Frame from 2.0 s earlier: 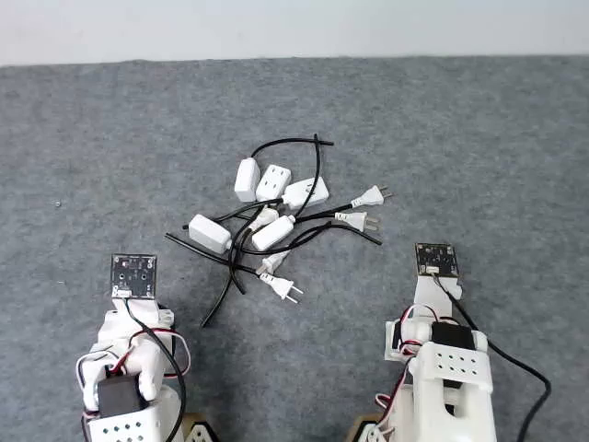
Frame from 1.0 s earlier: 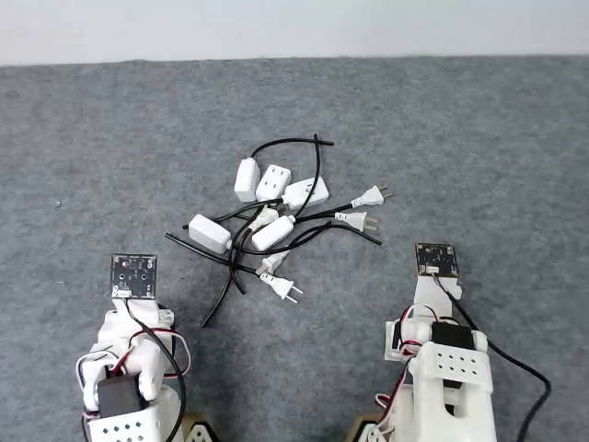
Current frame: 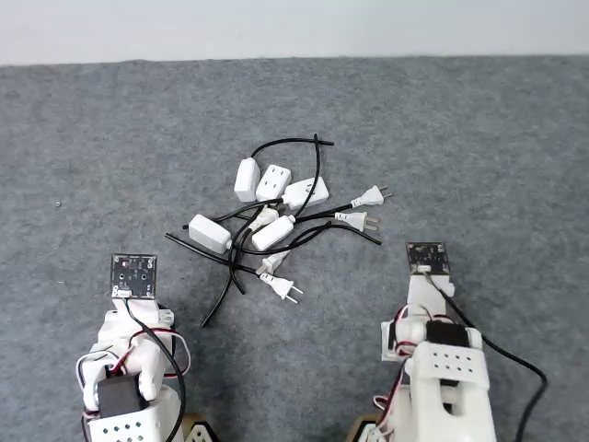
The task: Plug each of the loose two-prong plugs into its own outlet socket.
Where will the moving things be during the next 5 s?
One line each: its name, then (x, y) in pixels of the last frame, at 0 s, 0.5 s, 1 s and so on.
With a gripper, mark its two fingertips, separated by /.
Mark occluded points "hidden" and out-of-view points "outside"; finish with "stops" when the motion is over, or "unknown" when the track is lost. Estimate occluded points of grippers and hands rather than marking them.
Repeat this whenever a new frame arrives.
white outlet socket: (211, 234) (211, 234) (211, 234) (212, 233) (215, 231) (218, 229) (217, 230) (214, 233) (212, 227) hidden (186, 281)
left gripper: (145, 311)/(155, 311) (124, 269)/(135, 267) (142, 254)/(163, 254) (164, 247)/(192, 244) (179, 242)/(205, 229) (194, 237)/(218, 213) (206, 240)/(230, 216) (203, 240)/(228, 222) (199, 231)/(225, 218) (173, 219)/(202, 217) (172, 275)/(202, 275)
right gripper: (420, 308)/(410, 308) (443, 286)/(433, 285) (421, 275)/(409, 277) (399, 271)/(387, 274) (395, 271)/(383, 274) stops

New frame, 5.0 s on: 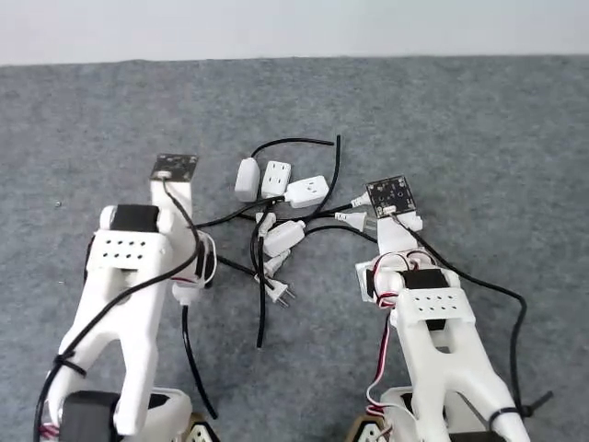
white outlet socket: (186, 281) (195, 287) (205, 293) (214, 298) stops
white outlet socket: (283, 238) (283, 238) (283, 238) (283, 238) (283, 238) hidden (292, 228) (292, 228) (289, 227) (287, 225) (285, 224)
white outlet socket: (275, 180) (275, 180) (275, 180) (275, 180) (275, 180) (271, 171) (271, 171) (271, 171) (272, 169) (272, 166) (272, 164)
white two-prong plug: (275, 289) hidden hidden hidden hidden (285, 280) hidden (280, 278) hidden hidden hidden
white two-prong plug: (265, 223) hidden hidden hidden (265, 223) (263, 223) hidden hidden hidden hidden (233, 243)
left gripper: (172, 275)/(202, 275) (171, 276)/(205, 274) (171, 277)/(208, 273) (170, 277)/(211, 272) (164, 274)/(187, 271) stops
right gripper: (393, 271)/(381, 274) (360, 272)/(346, 279) (327, 273)/(310, 283) (294, 274)/(275, 287) (277, 279)/(253, 296) (296, 265)/(280, 279) (294, 258)/(274, 272) (289, 269)/(272, 285) (291, 265)/(276, 281) (292, 260)/(280, 278) (293, 257)/(284, 275)

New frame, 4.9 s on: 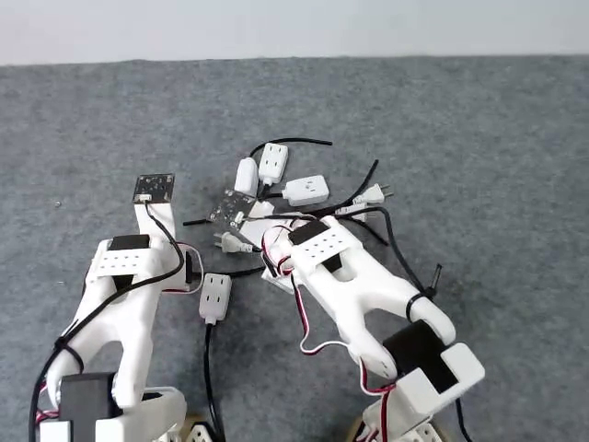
white outlet socket: (214, 298) (214, 298) (214, 298) (214, 298) (214, 298) (216, 299) (241, 293) (265, 287) (284, 283) stops
left gripper: (167, 272)/(190, 269) (167, 272)/(190, 269) (168, 272)/(191, 269) (172, 265)/(196, 265) (199, 264)/(227, 269) (202, 287)/(231, 293) (226, 282)/(256, 288) (251, 277)/(280, 282) (271, 273)/(306, 282) (247, 265)/(283, 276) (229, 258)/(249, 270)
right gripper: (294, 257)/(283, 275) (290, 255)/(285, 276) (288, 255)/(285, 274) (290, 250)/(280, 264) (347, 258)/(332, 264) (352, 255)/(337, 262) (355, 255)/(340, 261) (359, 254)/(344, 260) (362, 254)/(347, 260) (362, 250)/(348, 256) (347, 257)/(333, 265)

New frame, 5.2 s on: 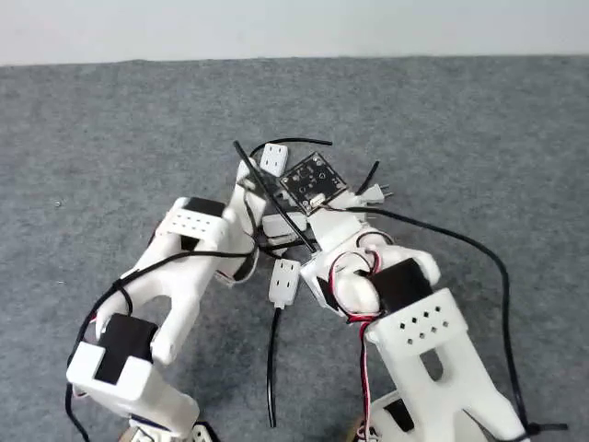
white outlet socket: (284, 284) (284, 284) (284, 284) (284, 284) (285, 284) (287, 286) (291, 291) (295, 296) hidden hidden hidden
left gripper: (227, 257)/(243, 273) (238, 283)/(252, 297) (238, 285)/(252, 298) (173, 265)/(193, 269) (170, 270)/(189, 274) (168, 274)/(186, 278) (168, 274)/(186, 278) (168, 274)/(186, 278) (167, 276)/(186, 280) stops
right gripper: (337, 263)/(323, 274) (330, 264)/(317, 274) (325, 257)/(310, 263) (310, 261)/(294, 262) (306, 268)/(290, 270) (302, 275)/(287, 277) (305, 281)/(290, 284) (307, 287)/(292, 292) (305, 294)/(290, 299) (300, 301)/(285, 306) (301, 297)/(285, 302)

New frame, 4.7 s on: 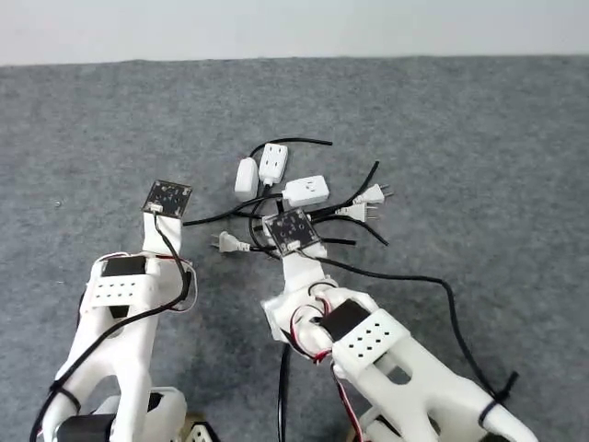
left gripper: (167, 280)/(186, 284) (167, 280)/(186, 284) (167, 280)/(186, 284) (167, 279)/(186, 283) (167, 279)/(186, 282) (167, 278)/(191, 281) (167, 275)/(194, 276) (183, 269)/(209, 272) (229, 257)/(255, 269) (260, 226)/(280, 250) (266, 219)/(282, 244)
right gripper: (298, 304)/(283, 308) (302, 292)/(287, 298) (307, 281)/(292, 287) outside outside outside outside (508, 252)/(491, 245) (479, 263)/(463, 257) (471, 268)/(455, 263) (469, 270)/(453, 264)

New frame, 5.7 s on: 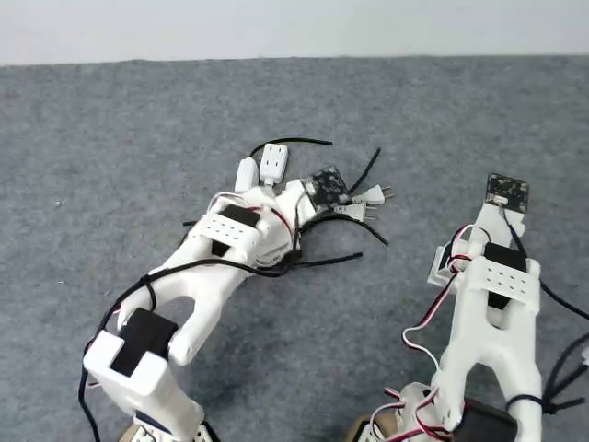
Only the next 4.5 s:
white outlet socket: hidden hidden hidden (288, 266) (286, 289) (279, 288) hidden (262, 281) hidden hidden
white two-prong plug: (354, 212) (346, 201) (341, 195) stops
white two-prong plug: (372, 196) (364, 187) (360, 181) stops
left gripper: (269, 219)/(279, 243) (263, 202)/(277, 225) (265, 210)/(285, 227) (275, 257)/(302, 265) (274, 283)/(310, 290) (268, 289)/(306, 300) (266, 297)/(289, 310) (256, 283)/(281, 296) (236, 277)/(259, 286) (231, 277)/(253, 288)
right gripper: (467, 271)/(451, 266) (462, 271)/(446, 267) (458, 271)/(442, 268) (456, 271)/(441, 268) (455, 272)/(439, 269) stops

